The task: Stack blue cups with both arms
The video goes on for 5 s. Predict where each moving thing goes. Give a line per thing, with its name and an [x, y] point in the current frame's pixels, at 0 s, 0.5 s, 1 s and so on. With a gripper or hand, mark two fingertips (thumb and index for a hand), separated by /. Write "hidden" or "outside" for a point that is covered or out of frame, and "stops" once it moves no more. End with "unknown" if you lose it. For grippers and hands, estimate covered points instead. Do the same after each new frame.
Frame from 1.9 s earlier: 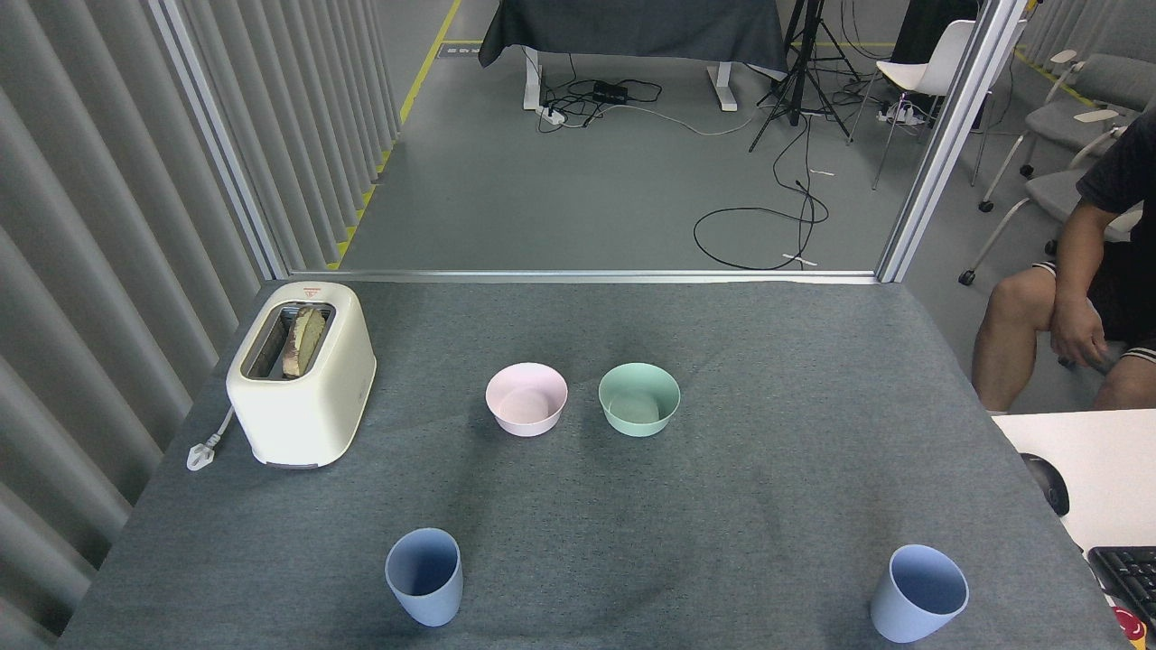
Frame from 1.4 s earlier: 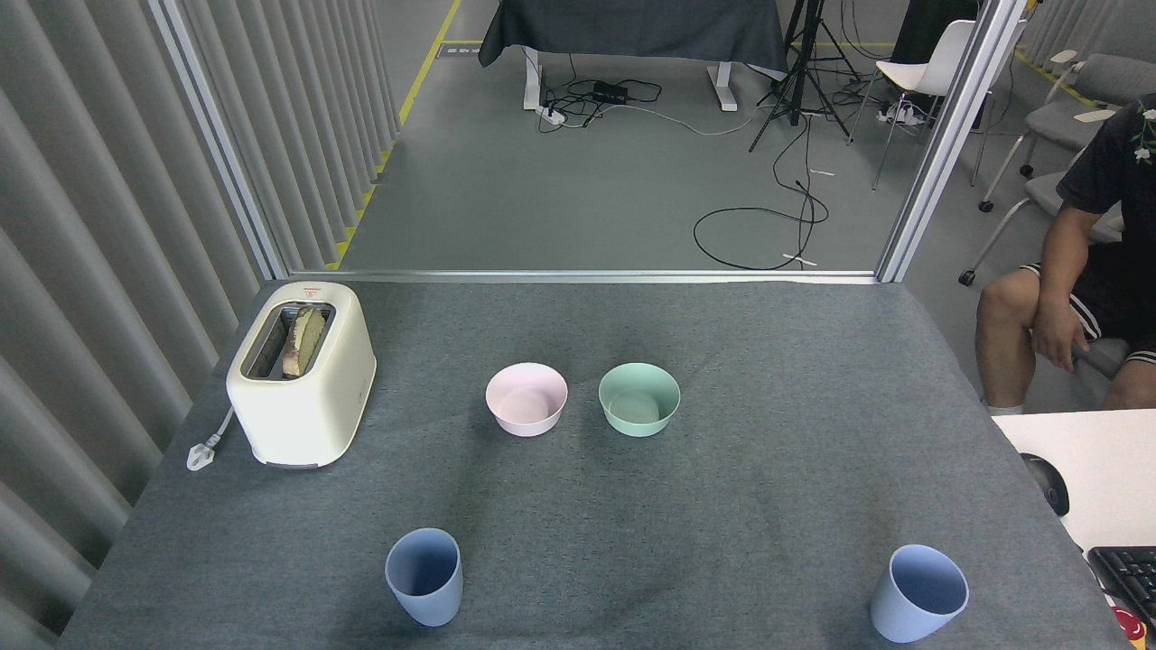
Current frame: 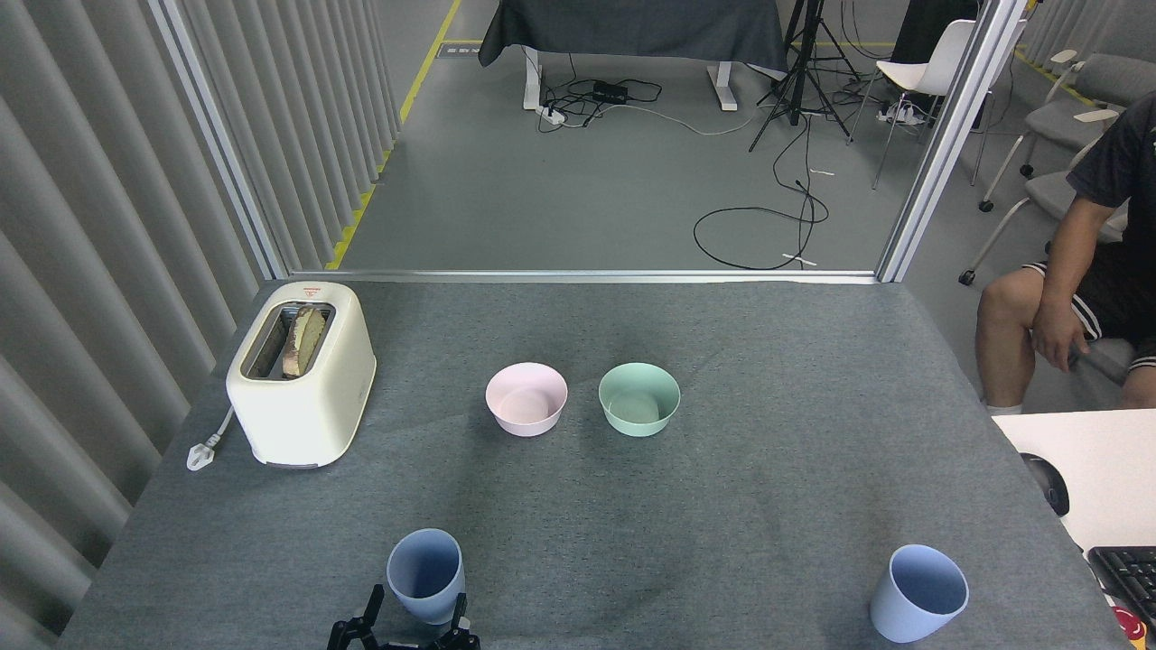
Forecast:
blue cup: [424, 576] [428, 572] [436, 567] [548, 567] [570, 580] [570, 586] stops
left gripper: [379, 587]/[462, 596] [385, 580]/[466, 590] [406, 577]/[472, 584] [512, 573]/[579, 594] [536, 582]/[601, 608] [534, 584]/[606, 615] [529, 589]/[608, 628] [497, 619]/[577, 646] [448, 645]/[531, 648] outside outside
hand on the left: [1086, 350]/[1067, 372] [1084, 352]/[1062, 370] [1081, 350]/[1056, 368] [1075, 350]/[1053, 365] [1079, 345]/[1056, 360] [1091, 327]/[1072, 343] [1112, 275]/[1089, 289] [1123, 234]/[1095, 245] [1131, 233]/[1107, 239] stops
hand on the right: outside outside outside outside outside outside outside [1116, 322]/[1101, 339] [1097, 336]/[1083, 352] stops

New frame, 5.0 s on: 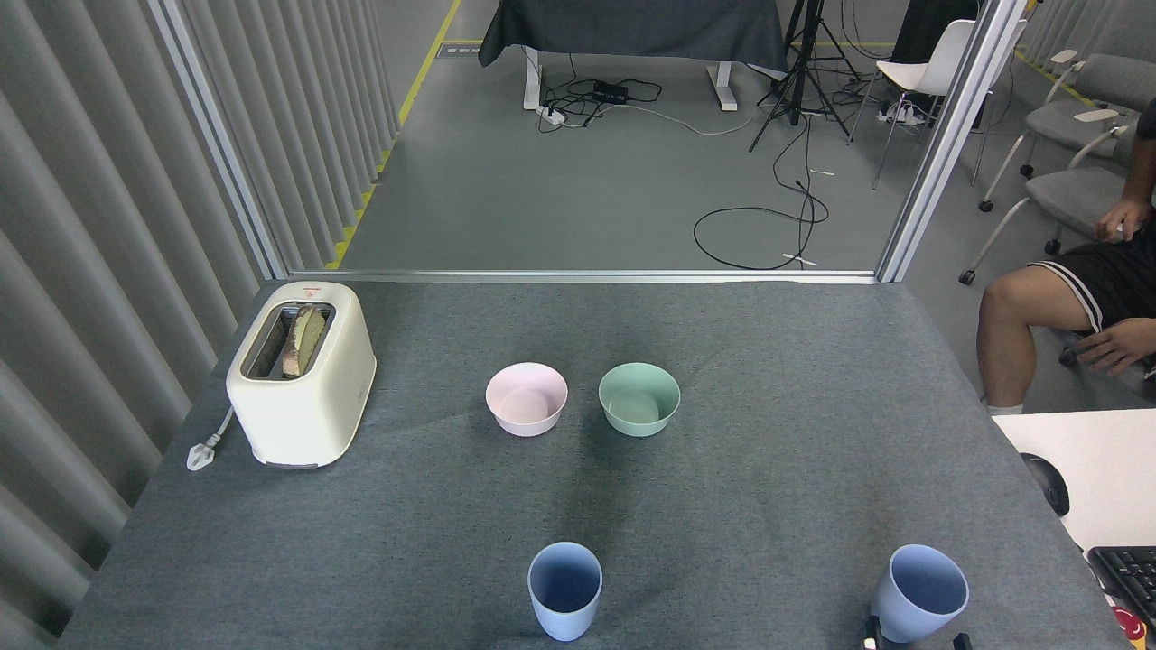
blue cup: [919, 594] [920, 592] [895, 557] [754, 495] [613, 515] [582, 540] [579, 549] [574, 567] [565, 570] stops
right gripper: [872, 617]/[961, 636] [875, 597]/[957, 615] [850, 562]/[925, 581] [712, 512]/[788, 516] [575, 542]/[652, 524] [543, 567]/[621, 545] [539, 572]/[617, 550] [536, 590]/[615, 555] [528, 580]/[613, 537] [606, 544]/[694, 517] [704, 604]/[789, 590]

